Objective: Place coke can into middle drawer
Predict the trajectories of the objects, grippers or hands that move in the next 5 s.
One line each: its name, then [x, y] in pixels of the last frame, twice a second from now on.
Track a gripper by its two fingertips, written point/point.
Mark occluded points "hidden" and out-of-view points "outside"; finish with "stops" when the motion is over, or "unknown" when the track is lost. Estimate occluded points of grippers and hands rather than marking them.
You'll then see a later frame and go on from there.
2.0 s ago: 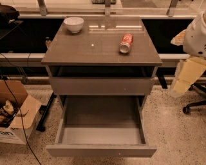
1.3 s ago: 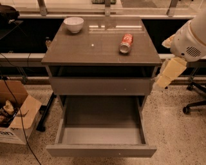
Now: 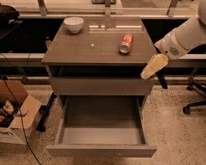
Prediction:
red coke can: [126, 44] [126, 44] [126, 44] [126, 44] [126, 43] [126, 43] [126, 43] [126, 42] [126, 40] [125, 38] [126, 37]
robot gripper: [144, 77]/[143, 74] [134, 71]/[133, 68] [126, 64]/[126, 62] [120, 60]/[120, 57] [116, 56]/[117, 53] [115, 54]/[116, 50] [114, 52]/[116, 49] [115, 50]/[117, 46] [118, 48]/[121, 42] [121, 46]/[124, 38] [122, 45]/[126, 37]

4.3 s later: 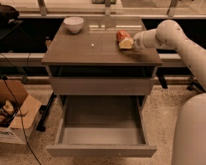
red coke can: [125, 39] [126, 38] [127, 37] [126, 45] [129, 60] [126, 82] [120, 100] [119, 105] [118, 107] [116, 115] [116, 122]
robot gripper: [120, 46]/[124, 38] [122, 45]/[125, 37] [124, 45]/[128, 36] [126, 55]/[131, 44] [132, 72]/[138, 58] [130, 93]/[135, 79] [123, 109]/[127, 98] [121, 112]/[124, 102] [119, 114]/[123, 104] [117, 121]/[120, 113] [116, 128]/[119, 120]

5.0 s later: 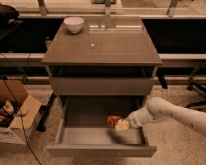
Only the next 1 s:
red coke can: [116, 122] [116, 127] [117, 128]
robot gripper: [116, 128]/[119, 120] [116, 133]/[120, 125] [115, 134]/[120, 127]

